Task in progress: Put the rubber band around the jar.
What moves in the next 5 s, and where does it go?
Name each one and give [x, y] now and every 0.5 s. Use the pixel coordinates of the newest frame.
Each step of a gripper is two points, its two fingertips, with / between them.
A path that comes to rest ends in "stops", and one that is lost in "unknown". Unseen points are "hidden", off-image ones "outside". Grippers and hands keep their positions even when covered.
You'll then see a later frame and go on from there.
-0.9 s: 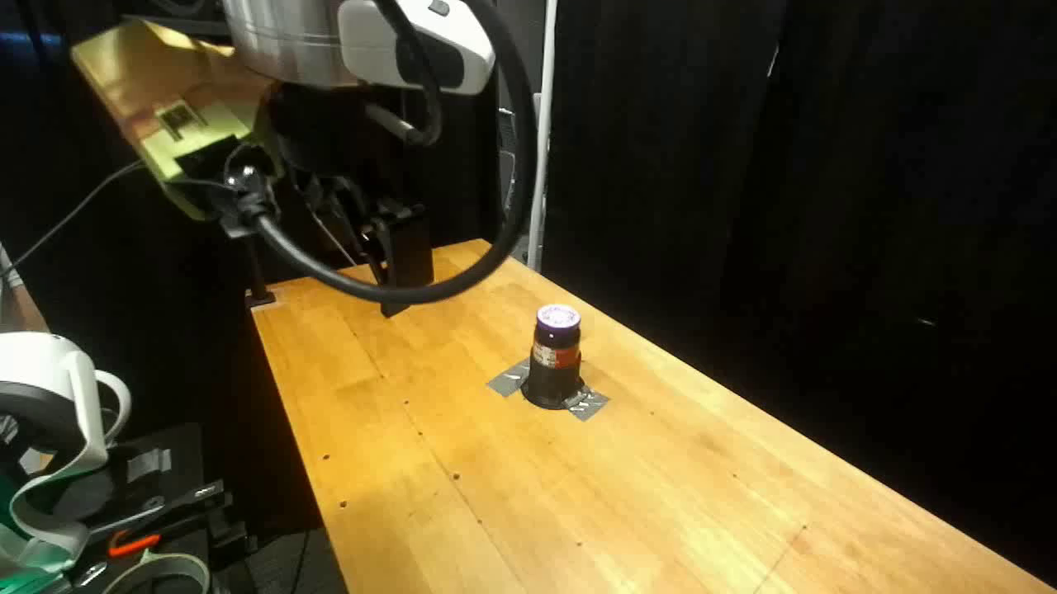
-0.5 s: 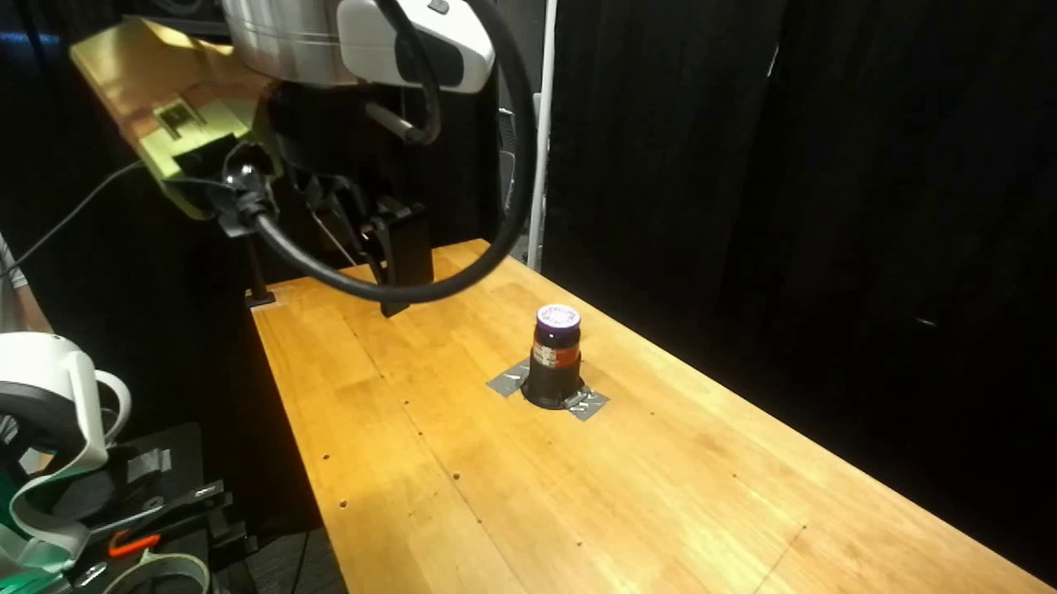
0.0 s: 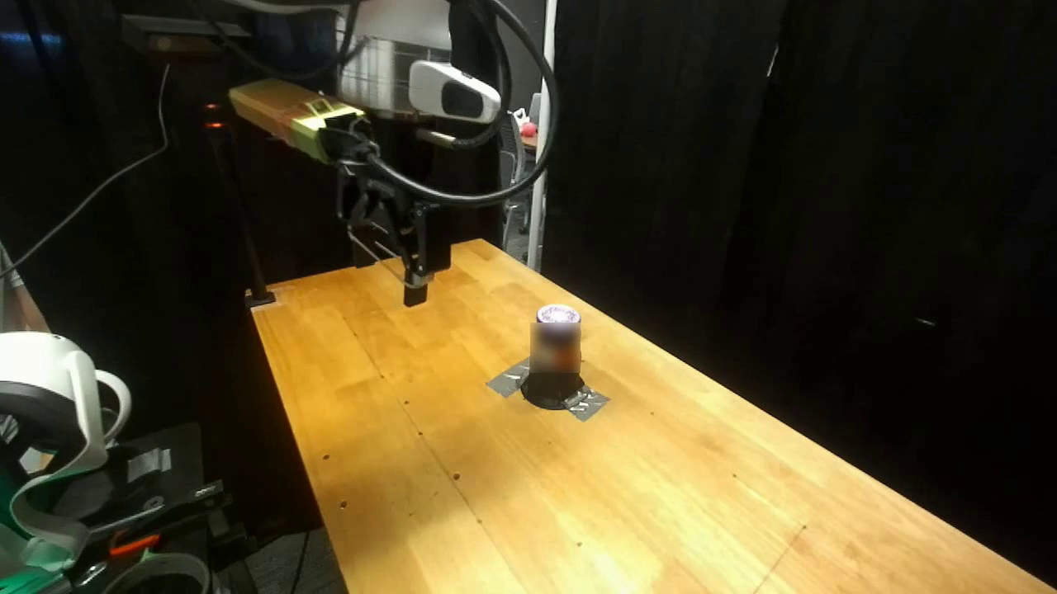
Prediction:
thin rubber band: [390, 259] [485, 258] [550, 272] [588, 299] [584, 317] [583, 320] [587, 317] [585, 308] [571, 309] [570, 322] [569, 328]
gripper: [416, 302]/[368, 266] [506, 292]/[461, 269] [575, 295]/[531, 275] [613, 327]/[569, 308] [606, 346]/[563, 326] [605, 348]/[564, 326] [609, 343]/[568, 321] [607, 330]/[567, 307] [590, 334]/[551, 310] [589, 347]/[552, 322] [589, 354]/[552, 328]

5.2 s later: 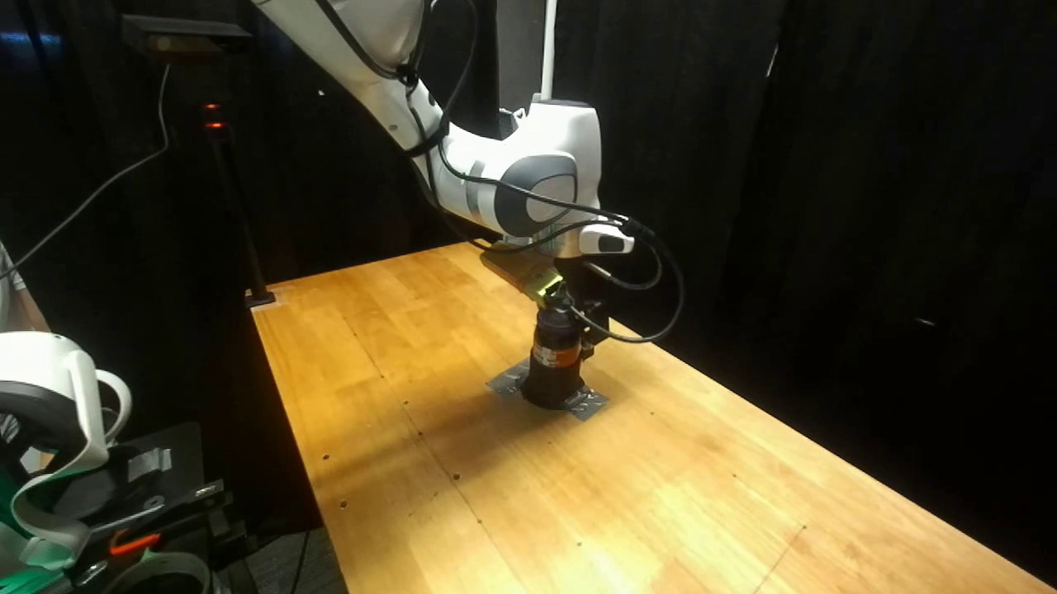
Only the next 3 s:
thin rubber band: [568, 330] [557, 331] [545, 342] [539, 346] [536, 344] [530, 352] [516, 364]
gripper: [586, 356]/[550, 329] [571, 361]/[536, 331] [550, 384]/[517, 349] [545, 382]/[525, 360] [534, 360]/[533, 359] [535, 346]/[535, 345] [530, 327]/[529, 327]

